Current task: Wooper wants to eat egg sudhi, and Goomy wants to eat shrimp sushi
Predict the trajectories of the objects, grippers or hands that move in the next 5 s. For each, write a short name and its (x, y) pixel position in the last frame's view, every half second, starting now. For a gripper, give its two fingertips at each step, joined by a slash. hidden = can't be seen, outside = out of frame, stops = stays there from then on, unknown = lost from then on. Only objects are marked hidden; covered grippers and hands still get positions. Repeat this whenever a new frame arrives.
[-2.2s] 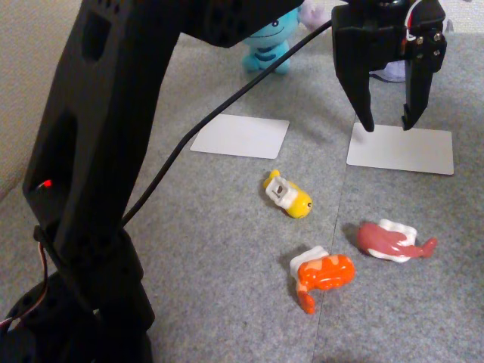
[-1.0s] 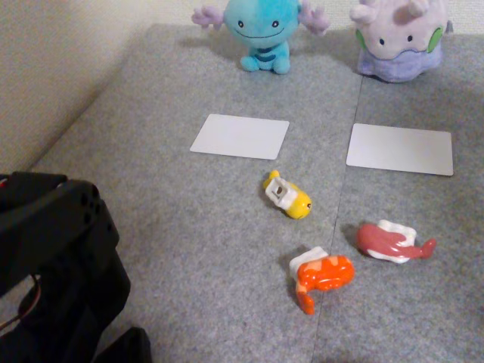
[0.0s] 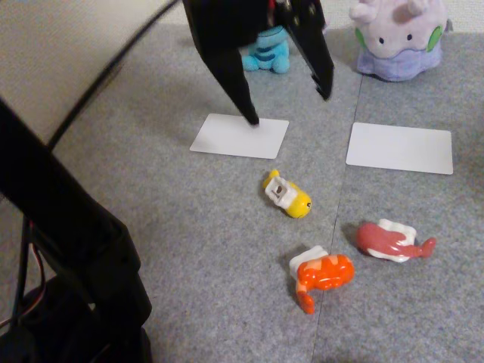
yellow egg sushi toy: (288, 194) (288, 194) (291, 195) (278, 180) (225, 130) (201, 82) (236, 87) (247, 126) (235, 130) (230, 131) (226, 131)
gripper: (259, 126)/(302, 112) (267, 203)/(314, 194) (274, 217)/(300, 213) (269, 214)/(280, 212) (193, 113)/(205, 110) (186, 88)/(197, 87) (231, 86)/(241, 86) (236, 127)/(246, 127) (223, 128)/(240, 128) (220, 132)/(260, 132) (177, 41)/(228, 34)

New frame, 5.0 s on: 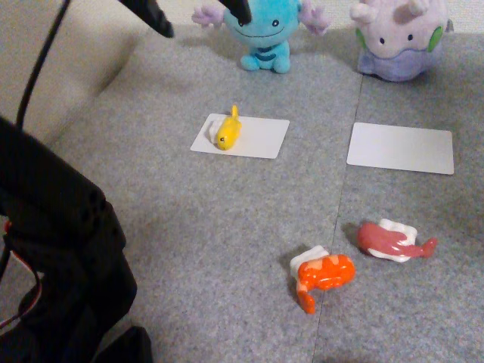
orange shrimp sushi toy: (320, 275) (320, 275) (320, 275) (320, 275) (320, 275) (320, 275) (319, 274) (312, 271) (310, 260) (308, 250) (307, 208)
gripper: (177, 41)/(228, 34) (258, 72)/(323, 68) (263, 207)/(331, 225) (282, 251)/(345, 277) (290, 261)/(348, 292) (291, 236)/(345, 262) (267, 274)/(317, 301) (277, 274)/(308, 290) (290, 268)/(303, 274) (287, 267)/(298, 272) (291, 180)/(303, 183)

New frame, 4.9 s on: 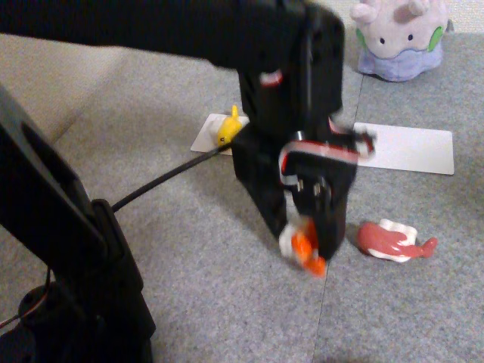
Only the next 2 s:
orange shrimp sushi toy: (306, 242) (312, 74) (352, 44) (380, 81) (407, 118)
gripper: (290, 209)/(302, 212) (301, 74)/(313, 74) (350, 55)/(362, 55) (380, 87)/(392, 85) (405, 133)/(417, 131)

